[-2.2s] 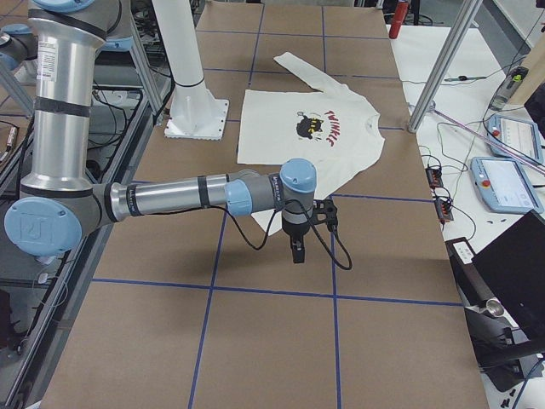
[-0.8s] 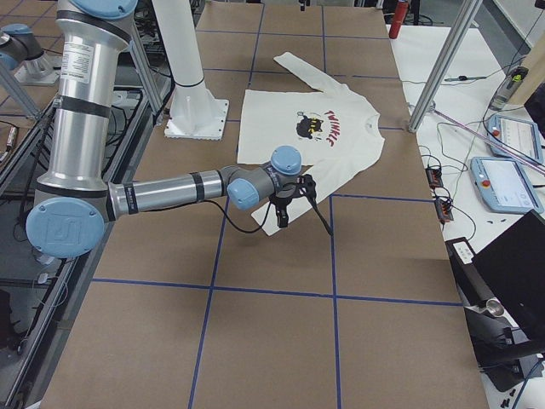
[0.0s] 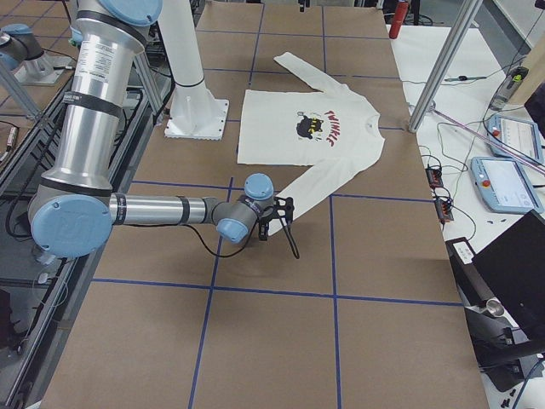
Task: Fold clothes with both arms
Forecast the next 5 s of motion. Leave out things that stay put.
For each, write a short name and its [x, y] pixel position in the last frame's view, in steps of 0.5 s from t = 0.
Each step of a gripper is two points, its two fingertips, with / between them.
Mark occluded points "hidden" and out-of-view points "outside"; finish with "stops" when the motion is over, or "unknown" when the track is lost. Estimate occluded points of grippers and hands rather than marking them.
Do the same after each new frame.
robot's left gripper: [307, 9]/[302, 13] [307, 9]/[302, 13] [307, 9]/[301, 13] [307, 9]/[301, 13] [307, 9]/[301, 13] [306, 9]/[301, 13] [307, 9]/[302, 13] [312, 18]/[309, 22] [305, 41]/[305, 47] [297, 47]/[297, 52] [292, 52]/[292, 56]
robot's right gripper: [266, 216]/[265, 236] [266, 224]/[264, 241] [267, 229]/[266, 237] [269, 227]/[269, 227] [285, 189]/[285, 189] [319, 127]/[319, 127] [333, 89]/[333, 89] [321, 74]/[320, 78] [323, 67]/[319, 82] [335, 92]/[329, 110] [331, 112]/[325, 131]

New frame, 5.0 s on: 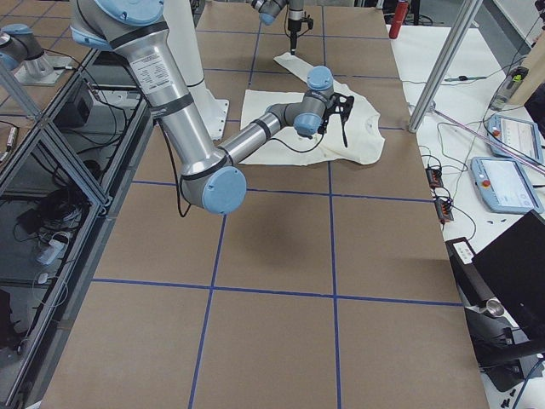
robot's left gripper: [292, 52]/[292, 56] [289, 53]/[289, 56] [287, 55]/[287, 56] [286, 55]/[286, 55] [305, 70]/[305, 70] [333, 100]/[333, 100] [330, 129]/[330, 129] [318, 122]/[325, 122] [306, 92]/[311, 91] [302, 85]/[306, 84] [302, 86]/[306, 84]
robot's right gripper: [331, 112]/[325, 131] [329, 113]/[323, 133] [329, 112]/[323, 132] [328, 113]/[321, 133] [322, 128]/[316, 149] [319, 147]/[314, 169] [317, 153]/[312, 175] [312, 145]/[305, 167] [277, 130]/[267, 148] [258, 131]/[249, 145] [253, 149]/[244, 162]

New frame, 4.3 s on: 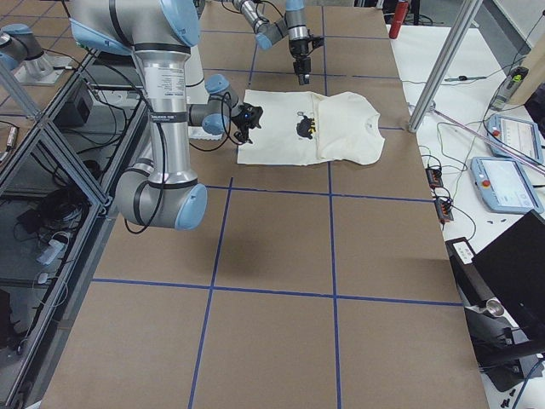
robot's left gripper: [302, 86]/[307, 85] [302, 85]/[306, 84] [301, 86]/[306, 85] [301, 86]/[306, 85] [301, 87]/[306, 86] [301, 87]/[307, 87] [279, 87]/[283, 90] [257, 87]/[261, 92] [250, 88]/[254, 93] stops
robot's right gripper: [260, 129]/[252, 144] [255, 144]/[246, 157] [251, 152]/[241, 164] [249, 155]/[239, 166] [243, 158]/[242, 160] [239, 152]/[239, 152] stops

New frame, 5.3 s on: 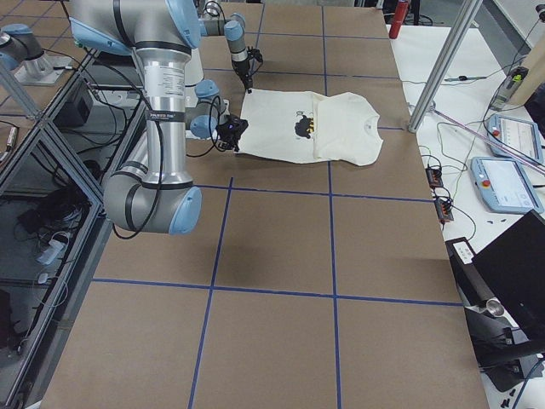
cream long-sleeve printed shirt: [309, 126] [308, 125] [307, 124] [310, 124] [313, 125] [317, 126] [322, 127] [326, 127] stops
robot's left gripper: [247, 89]/[250, 94] [248, 91]/[248, 91] [246, 86]/[246, 86] [237, 74]/[237, 74] [268, 73]/[269, 73] [310, 75]/[310, 76] [333, 77]/[333, 77] [340, 85]/[340, 85] [340, 84]/[342, 86] [337, 72]/[340, 74] [341, 63]/[344, 64]
robot's right gripper: [238, 151]/[237, 151] [238, 151]/[238, 151] [238, 149]/[238, 149] [234, 135]/[233, 135] [271, 128]/[271, 129] [324, 140]/[324, 141] [347, 147]/[347, 147] [351, 152]/[351, 152] [353, 148]/[350, 152] [342, 130]/[335, 147] [321, 138]/[309, 153]

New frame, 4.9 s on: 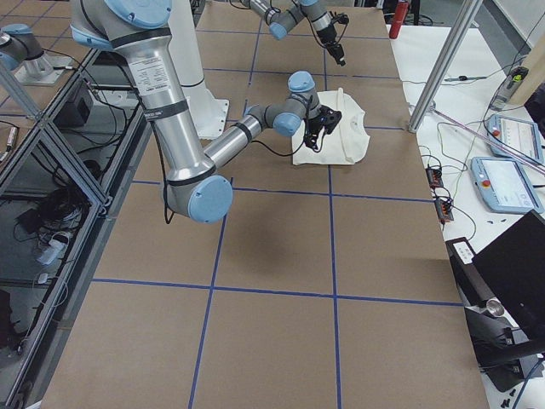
robot's right gripper: [327, 133]/[315, 149] [310, 149]/[298, 163] [304, 153]/[293, 165] [298, 159]/[296, 160] [295, 157]/[295, 157] [298, 154]/[291, 162] [300, 152]/[287, 166] [298, 156]/[289, 166] [298, 157]/[290, 166] [297, 155]/[292, 160] [294, 159]/[294, 159]

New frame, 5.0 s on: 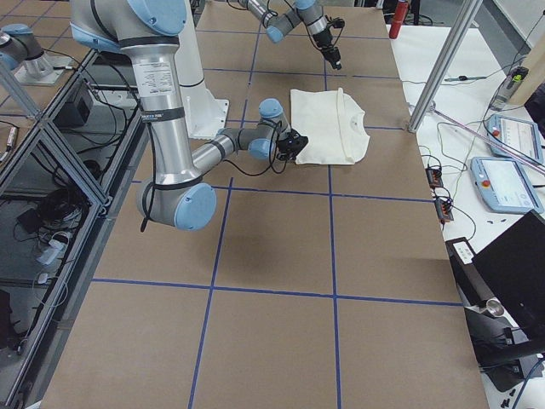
cream long-sleeve printed shirt: [328, 128] [323, 130] [312, 133] [289, 138] [266, 144] [262, 145] [262, 145] [262, 145] [263, 144] [272, 140] [290, 132]
robot's left gripper: [336, 69]/[340, 70] [336, 69]/[340, 70] [335, 70]/[339, 70] [326, 76]/[330, 76] [304, 74]/[309, 74] [278, 87]/[284, 88] [269, 104]/[273, 106] [269, 104]/[274, 106] [274, 104]/[275, 105] [286, 98]/[286, 98] [328, 92]/[328, 92]
robot's right gripper: [294, 159]/[294, 159] [291, 158]/[291, 158] [264, 150]/[264, 150] [211, 138]/[211, 138] [206, 137]/[200, 145] [259, 129]/[247, 146] [285, 133]/[273, 151] [287, 138]/[276, 155] stops

